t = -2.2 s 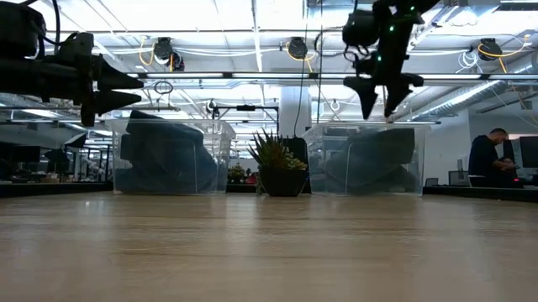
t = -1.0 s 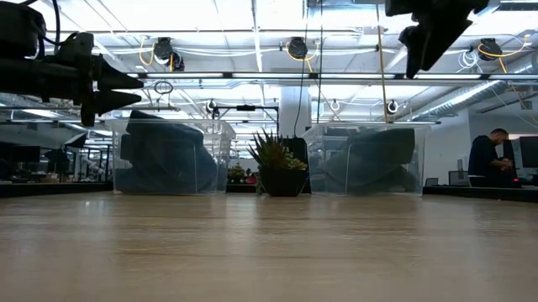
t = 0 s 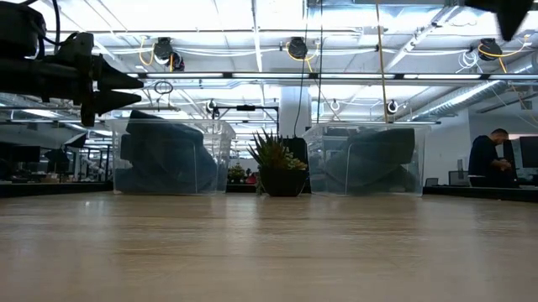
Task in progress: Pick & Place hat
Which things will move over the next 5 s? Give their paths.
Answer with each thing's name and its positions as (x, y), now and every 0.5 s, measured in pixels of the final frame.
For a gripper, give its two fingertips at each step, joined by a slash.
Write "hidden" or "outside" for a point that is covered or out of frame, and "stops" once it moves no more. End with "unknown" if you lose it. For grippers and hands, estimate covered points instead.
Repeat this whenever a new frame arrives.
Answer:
dark green baseball cap: hidden hidden hidden hidden hidden hidden hidden (534, 172) (527, 102) (488, 68) (444, 56)
robot's right gripper: outside/(501, 45) outside outside outside outside outside outside outside outside outside outside

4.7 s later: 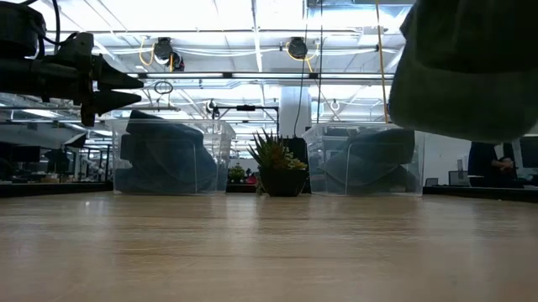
dark green baseball cap: (469, 60) (427, 53) (390, 51) (371, 59) (364, 77) (357, 99) (350, 122) (347, 133) (350, 141) (353, 151) (354, 155)
robot's right gripper: outside (419, 4)/(420, 5) (371, 8)/(371, 8) (364, 29)/(365, 29) (350, 46)/(351, 46) (341, 65)/(342, 66) (344, 91)/(345, 92) (359, 120)/(360, 120) (362, 145)/(362, 145) (363, 166)/(363, 166) (364, 178)/(368, 177)

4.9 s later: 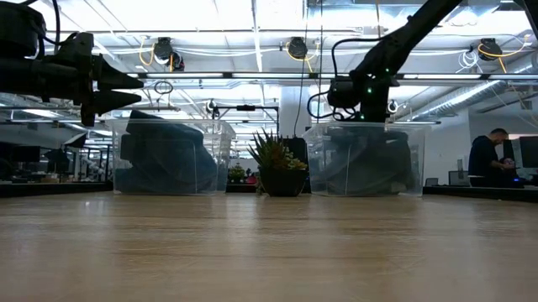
dark green baseball cap: (355, 155) (350, 153) (346, 150) (340, 144) (333, 134) (331, 130) (331, 140) (334, 147) (337, 150) stops
clear plastic bin: (366, 159) (362, 159) (359, 159) (357, 158) (355, 158) stops
pile of dark caps: (371, 168) (368, 167) (365, 167) (362, 167) (360, 166) (358, 164) stops
robot's right gripper: (368, 179)/(369, 179) (351, 165)/(365, 164) (346, 152)/(362, 151) (340, 144)/(360, 146) (331, 127)/(354, 132) (332, 127)/(354, 130) (337, 125)/(338, 125) (325, 109)/(341, 113) (317, 61)/(335, 72) (329, 35)/(336, 50) (327, 15)/(328, 37)

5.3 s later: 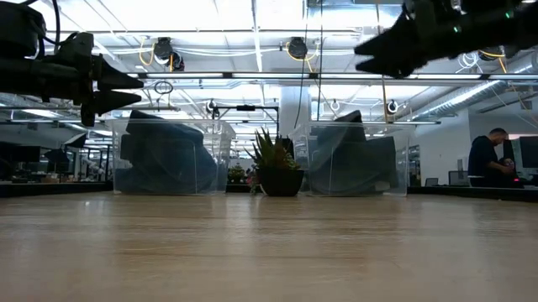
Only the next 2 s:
robot's right gripper: (348, 51)/(350, 67) (376, 91)/(381, 106) (392, 118)/(396, 129) (400, 108)/(403, 116) (399, 93)/(402, 104)

